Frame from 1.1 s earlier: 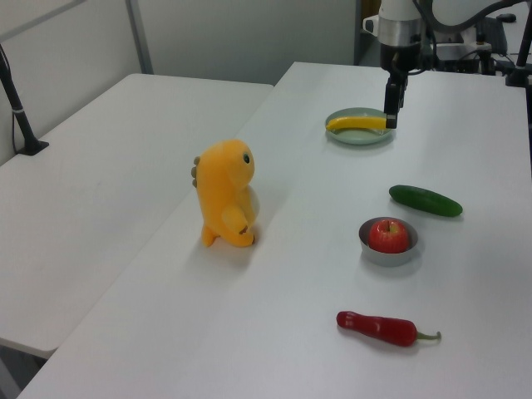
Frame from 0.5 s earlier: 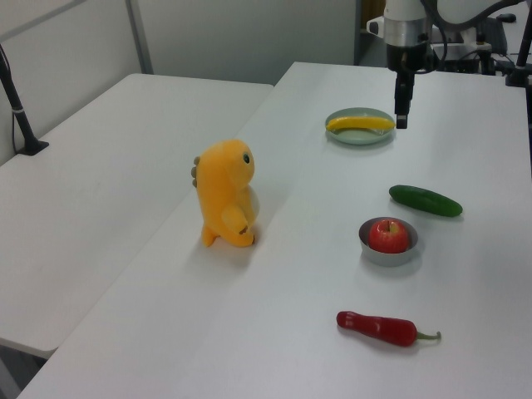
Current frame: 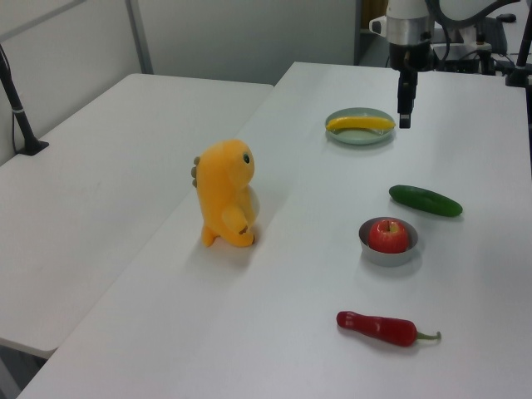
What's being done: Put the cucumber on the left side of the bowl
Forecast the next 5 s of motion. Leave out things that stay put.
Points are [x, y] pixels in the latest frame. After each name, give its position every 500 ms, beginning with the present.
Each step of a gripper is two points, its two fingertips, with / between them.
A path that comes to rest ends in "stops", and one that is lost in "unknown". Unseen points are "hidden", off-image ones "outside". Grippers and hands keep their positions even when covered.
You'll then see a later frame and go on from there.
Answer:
green cucumber: [426, 200] [426, 200] [426, 200] [426, 200] [424, 199] [412, 188] [377, 155] [367, 171] [370, 200] [378, 238] [374, 256]
gripper: [409, 109]/[405, 128] [426, 135]/[421, 153] [429, 167]/[418, 186] [427, 181]/[414, 200] [422, 195]/[416, 205] [412, 187]/[405, 196] [374, 148]/[364, 154] [365, 166]/[354, 172] [366, 194]/[356, 202] [374, 237]/[366, 247] [371, 249]/[363, 261]

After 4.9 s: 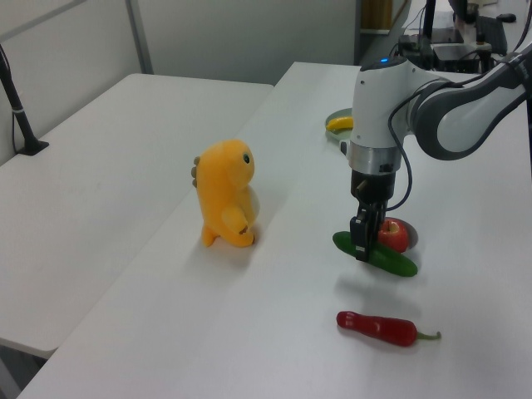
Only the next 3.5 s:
green cucumber: [375, 254] [368, 272] stops
gripper: [371, 250]/[363, 261] [374, 239]/[358, 260] [367, 230]/[350, 250] [366, 178]/[355, 199] [393, 138]/[382, 159] [398, 118]/[383, 136] [394, 116]/[376, 133] [393, 117]/[375, 134]

